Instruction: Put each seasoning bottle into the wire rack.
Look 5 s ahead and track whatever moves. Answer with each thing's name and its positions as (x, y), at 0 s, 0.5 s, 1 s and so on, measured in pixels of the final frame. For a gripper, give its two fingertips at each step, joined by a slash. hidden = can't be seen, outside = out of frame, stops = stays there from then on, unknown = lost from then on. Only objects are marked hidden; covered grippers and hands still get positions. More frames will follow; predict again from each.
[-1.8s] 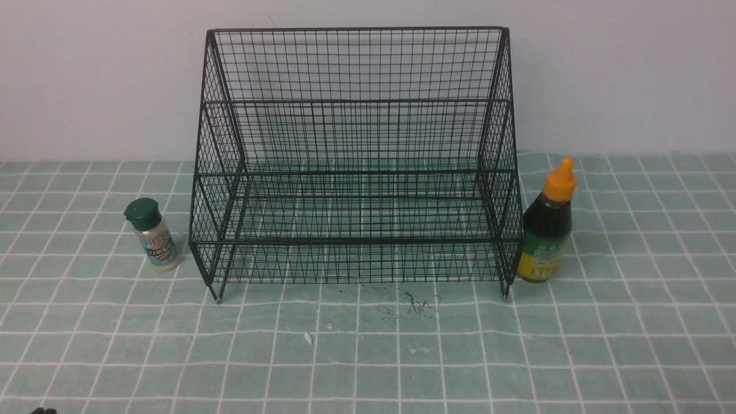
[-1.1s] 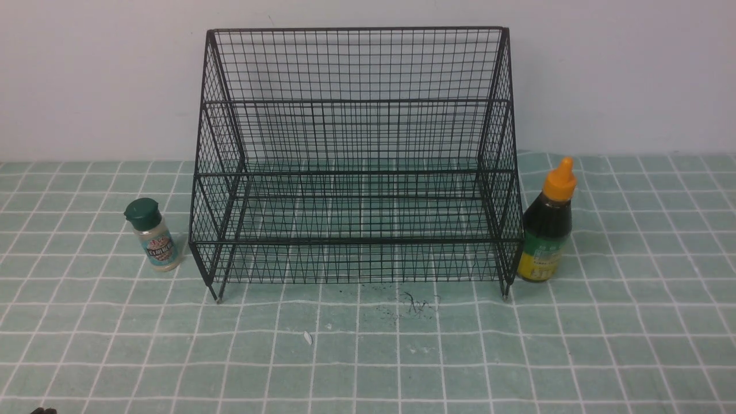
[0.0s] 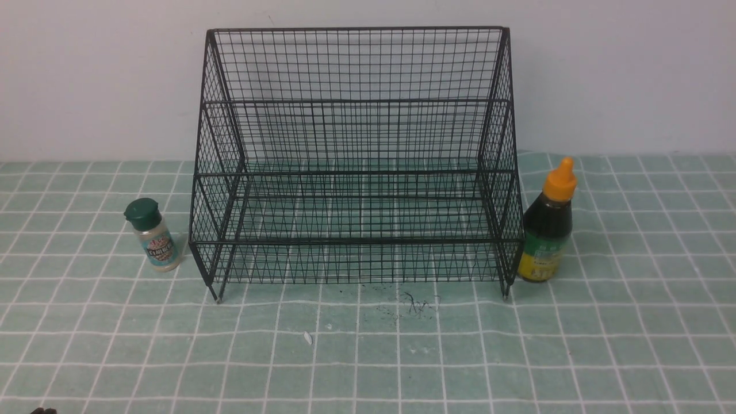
dark sauce bottle with orange cap: (546, 225) (546, 225) (546, 225) (541, 221) (513, 197) (486, 174) (466, 175) (459, 213) (454, 215) stops
robot's right gripper: outside outside (580, 158)/(624, 158) (541, 186)/(592, 184) (574, 195)/(604, 191) (527, 74)/(558, 68) (456, 122)/(483, 114) (449, 185)/(474, 177) (460, 150)/(496, 139) outside outside

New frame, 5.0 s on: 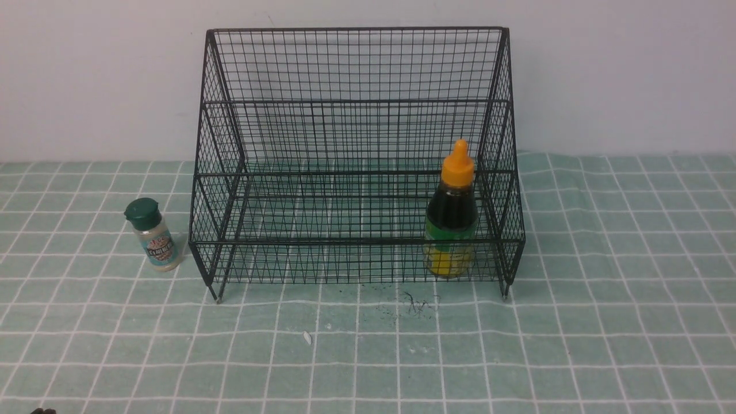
robot's left gripper: outside outside outside outside outside (41, 413)/(41, 413) outside (46, 337)/(46, 337) (67, 224)/(68, 223) (96, 196)/(147, 200) (117, 209)/(164, 212)

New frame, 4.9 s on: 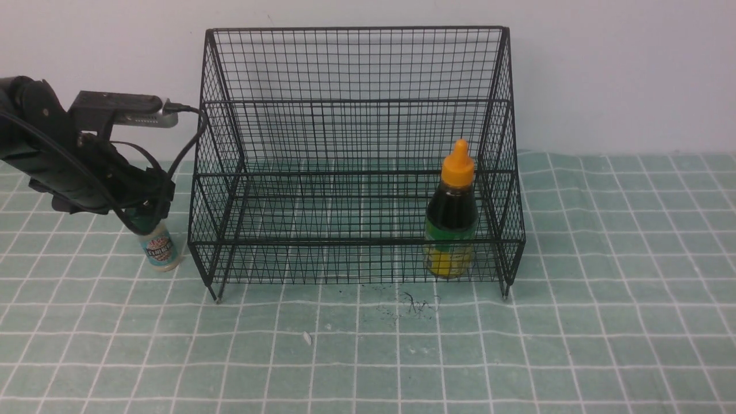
small shaker with green cap: (152, 235) (120, 184) (120, 151) (248, 190) (279, 229) (277, 237) stops
robot's left gripper: (114, 206)/(164, 209) (129, 220)/(157, 221) (66, 102)/(104, 104) (249, 165)/(278, 174) (272, 210)/(298, 218) (263, 200)/(300, 212) (213, 58)/(214, 58) (78, 130)/(78, 130) (88, 233)/(88, 233) (23, 344)/(23, 344) outside

